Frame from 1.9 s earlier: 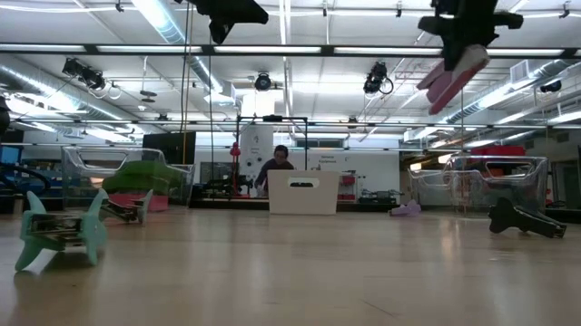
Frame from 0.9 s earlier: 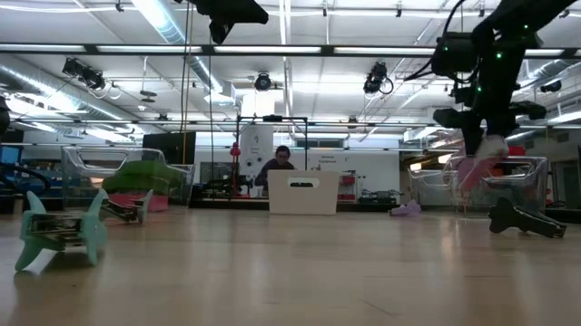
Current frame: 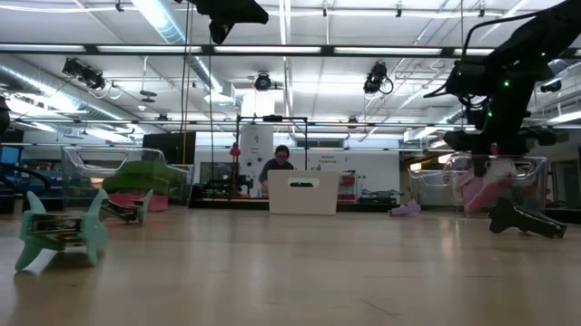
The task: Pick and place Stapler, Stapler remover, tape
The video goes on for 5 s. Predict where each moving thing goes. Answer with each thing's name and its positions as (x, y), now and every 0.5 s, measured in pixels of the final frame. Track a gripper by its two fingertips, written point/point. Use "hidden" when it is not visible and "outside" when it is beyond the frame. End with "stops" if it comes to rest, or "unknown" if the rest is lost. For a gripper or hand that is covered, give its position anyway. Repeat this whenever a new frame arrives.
pink stapler: (488, 186) (488, 187) (489, 193) (489, 197) stops
robot's left gripper: (267, 20)/(267, 20) (267, 19)/(267, 19) (267, 19)/(267, 19) (267, 19)/(267, 19) (267, 20)/(267, 20) (267, 20)/(267, 20) (267, 21)/(267, 20) (267, 21)/(267, 20) (267, 21)/(267, 20) (267, 18)/(267, 17) outside
robot's right gripper: (480, 176)/(494, 175) (477, 176)/(493, 176) (478, 180)/(502, 180) (462, 161)/(483, 163) (447, 123)/(463, 130) (436, 70)/(445, 83) (442, 31)/(441, 54) outside/(428, 2) outside outside outside

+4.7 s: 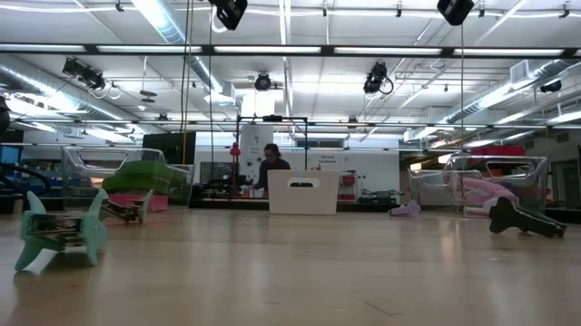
robot's left gripper: outside outside (204, 20)/outside (151, 79)/(81, 71) (130, 160)/(60, 147) (133, 172)/(61, 159) (130, 186)/(60, 175) (122, 200)/(61, 197) (114, 190)/(69, 188) (121, 187)/(78, 187) (115, 188)/(86, 188)
robot's right gripper: outside outside outside outside/(418, 5) outside/(416, 9) outside/(416, 9) outside/(416, 9) outside/(417, 11) stops

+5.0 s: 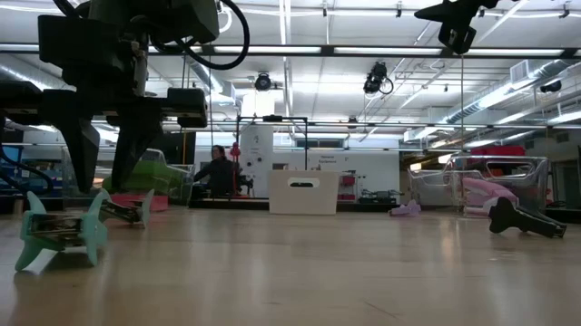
pale grey staple remover: (125, 209) (125, 209) (125, 209) (126, 209) (128, 209) (156, 185) (212, 158) (258, 139) (280, 130) (291, 133) (294, 151)
robot's left gripper: (115, 188)/(86, 188) (113, 189)/(89, 189) (118, 190)/(95, 190) (107, 190)/(99, 190) (104, 190)/(103, 190) (140, 161)/(140, 161) (196, 136)/(196, 136) (252, 116)/(252, 116) (272, 113)/(272, 113) (282, 120)/(282, 120) (289, 138)/(289, 138)

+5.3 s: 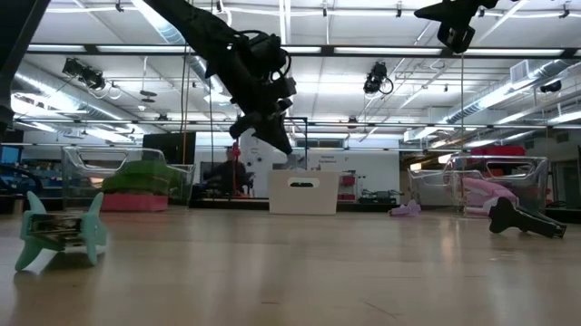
pale grey staple remover: (294, 164) (294, 164) (300, 185) hidden hidden hidden hidden hidden hidden hidden hidden
robot's left gripper: (290, 151)/(290, 151) (290, 153)/(290, 153) (296, 148)/(294, 150) (299, 137)/(296, 140) (307, 105)/(306, 104) (320, 79)/(316, 72) (318, 37)/(304, 26) (314, 37)/(297, 25) stops
robot's right gripper: outside/(416, 14) outside/(415, 15) outside/(415, 15) outside/(415, 15) outside/(421, 23) (437, 2)/(428, 31) (439, 6)/(430, 34) (449, 4)/(434, 31) (511, 49)/(485, 72) (519, 104)/(510, 125) (513, 152)/(524, 162)

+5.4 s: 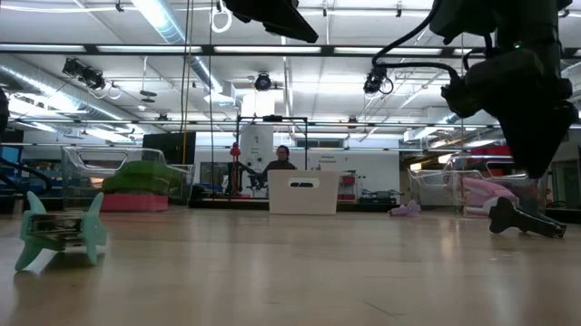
black staple remover: (524, 219) (524, 219) (524, 219) (520, 219) (509, 205) (461, 163) (413, 122) (380, 98) (347, 75) (335, 53) (325, 92)
robot's left gripper: (314, 39)/(298, 28) (314, 39)/(299, 28) (314, 39)/(299, 28) (314, 39)/(299, 28) (314, 39)/(299, 28) (311, 31)/(301, 20) (285, 22)/(284, 20) (256, 24)/(256, 24) (252, 14)/(252, 14) stops
robot's right gripper: (519, 171)/(532, 177) (525, 201)/(541, 206) (519, 213)/(529, 216) (518, 212)/(519, 212) (505, 195)/(505, 195) (470, 148)/(470, 148) (418, 120)/(418, 120) (374, 98)/(374, 98) (354, 78)/(354, 78) (348, 49)/(348, 49) (331, 88)/(331, 88)

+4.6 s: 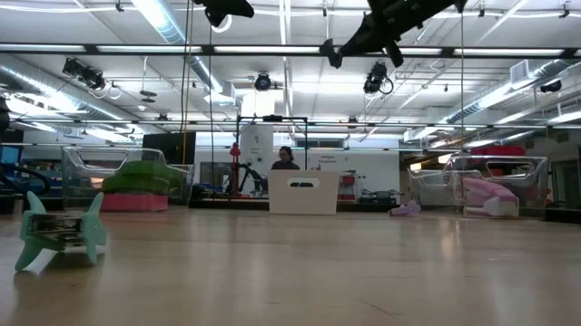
black staple remover: (331, 53) (323, 101) (317, 141) (316, 148) (313, 157) (312, 170) stops
robot's left gripper: (252, 14)/(252, 14) (252, 14)/(252, 14) (252, 14)/(252, 14) (253, 13)/(253, 13) (254, 12)/(254, 12) (254, 12)/(254, 12) (254, 12)/(254, 12) (254, 12)/(254, 12) (254, 12)/(254, 12) (254, 10)/(254, 10) outside
robot's right gripper: (342, 51)/(342, 51) (329, 99)/(329, 99) (323, 137)/(323, 137) (323, 139)/(323, 139) (319, 146)/(319, 146) (319, 163)/(319, 163) (318, 162)/(322, 163) (312, 154)/(324, 158) (328, 126)/(338, 130) (349, 105)/(356, 112) (357, 50)/(361, 65)

